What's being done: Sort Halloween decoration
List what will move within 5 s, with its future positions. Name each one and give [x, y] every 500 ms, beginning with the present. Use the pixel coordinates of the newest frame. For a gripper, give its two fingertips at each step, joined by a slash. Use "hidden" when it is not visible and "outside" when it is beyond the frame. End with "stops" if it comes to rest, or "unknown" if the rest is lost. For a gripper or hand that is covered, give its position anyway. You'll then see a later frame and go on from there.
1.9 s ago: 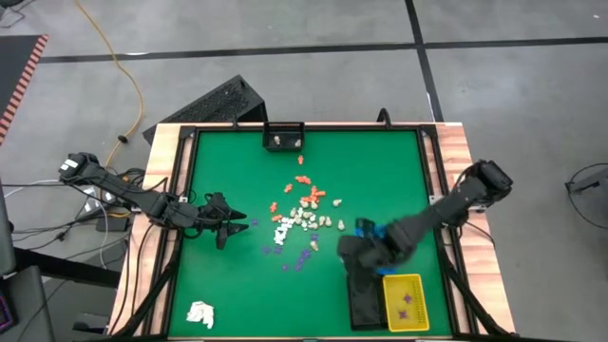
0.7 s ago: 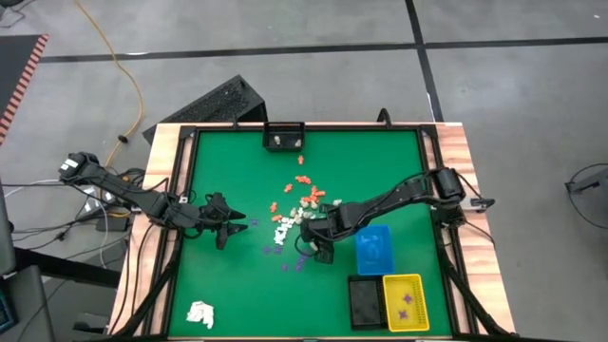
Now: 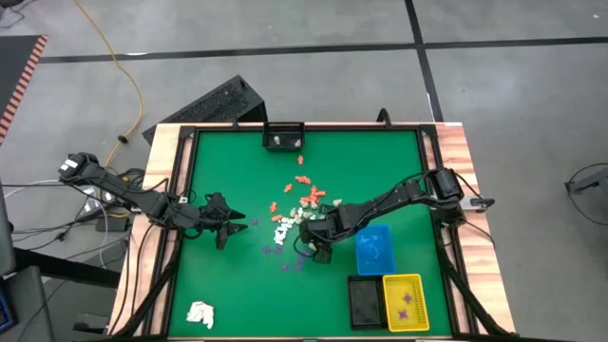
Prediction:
robot's right gripper: [316, 236]/[316, 236] [315, 236]/[315, 236] [311, 239]/[311, 237] [305, 237]/[306, 230] [308, 238]/[309, 231] [309, 238]/[310, 231] [311, 233]/[311, 233] [317, 241]/[317, 241] [382, 280]/[382, 280] [414, 301]/[414, 300] [392, 292]/[396, 284]

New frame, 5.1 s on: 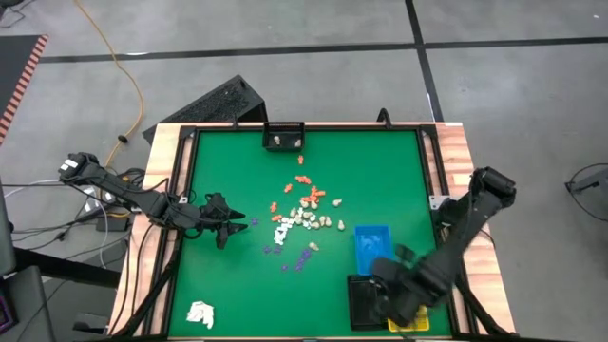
purple toy spider: [285, 268] [285, 268] [285, 268] [285, 268] hidden hidden hidden hidden hidden hidden [407, 294]
robot's right gripper: [376, 282]/[379, 274] [304, 254]/[304, 245] [282, 267]/[281, 259] [282, 271]/[280, 264] [284, 272]/[282, 265] [283, 263]/[283, 263] [299, 262]/[299, 262] [387, 287]/[387, 287] [408, 304]/[410, 300] [382, 289]/[386, 279] [304, 250]/[304, 240]

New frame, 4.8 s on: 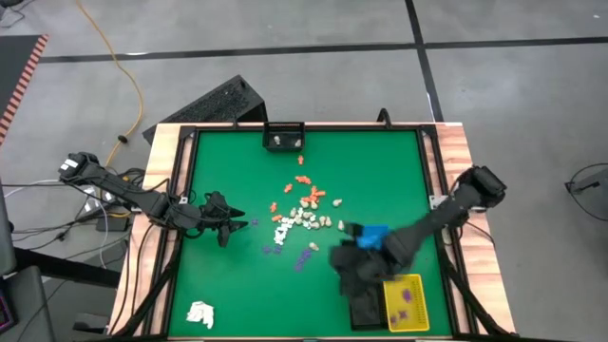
robot's right gripper: [330, 262]/[331, 251] [294, 255]/[293, 245] [303, 252]/[302, 244] [304, 256]/[303, 248] [303, 252]/[303, 251] [297, 248]/[297, 248] [285, 230]/[285, 230] [302, 218]/[302, 218] [326, 258]/[326, 258] [379, 301]/[379, 301] [404, 301]/[404, 301]

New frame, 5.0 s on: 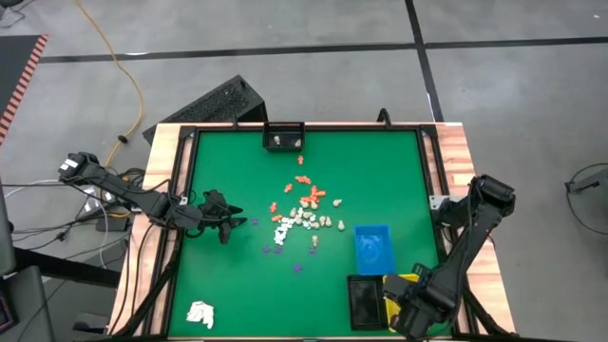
robot's right gripper: [404, 301]/[404, 301] [404, 301]/[406, 296] [348, 270]/[349, 264] [309, 257]/[309, 251] [310, 258]/[309, 253] [312, 256]/[311, 251] [313, 250]/[313, 246] [311, 247]/[311, 247] [313, 249]/[313, 249] [315, 256]/[314, 246] [314, 254]/[313, 243]

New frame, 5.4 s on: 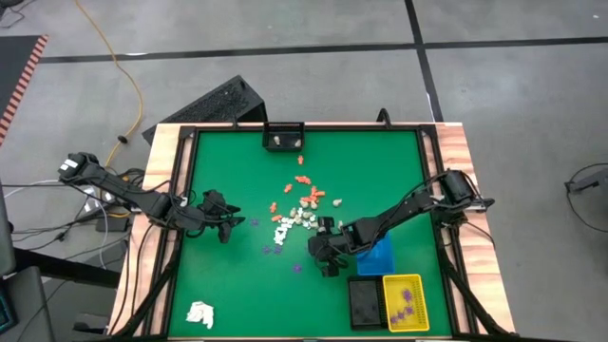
purple toy spider: hidden hidden [308, 250] hidden hidden hidden hidden [303, 237] hidden hidden hidden
robot's right gripper: [313, 252]/[313, 244] [313, 247]/[313, 247] [309, 244]/[309, 242] [304, 255]/[304, 241] [306, 257]/[306, 244] [307, 249]/[307, 246] [306, 245]/[306, 245] [300, 242]/[300, 239] [298, 243]/[299, 229] [301, 240]/[302, 229] [302, 234]/[302, 234]

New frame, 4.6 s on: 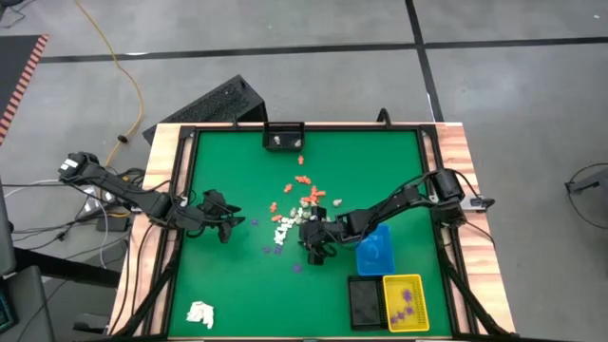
robot's right gripper: [302, 239]/[303, 230] [302, 234]/[302, 234] [302, 241]/[302, 241] [360, 274]/[360, 274] [407, 294]/[407, 293] [406, 300]/[410, 293] [332, 268]/[333, 258] [300, 270]/[299, 260] [301, 274]/[299, 265] [301, 268]/[300, 259] [301, 269]/[301, 260]

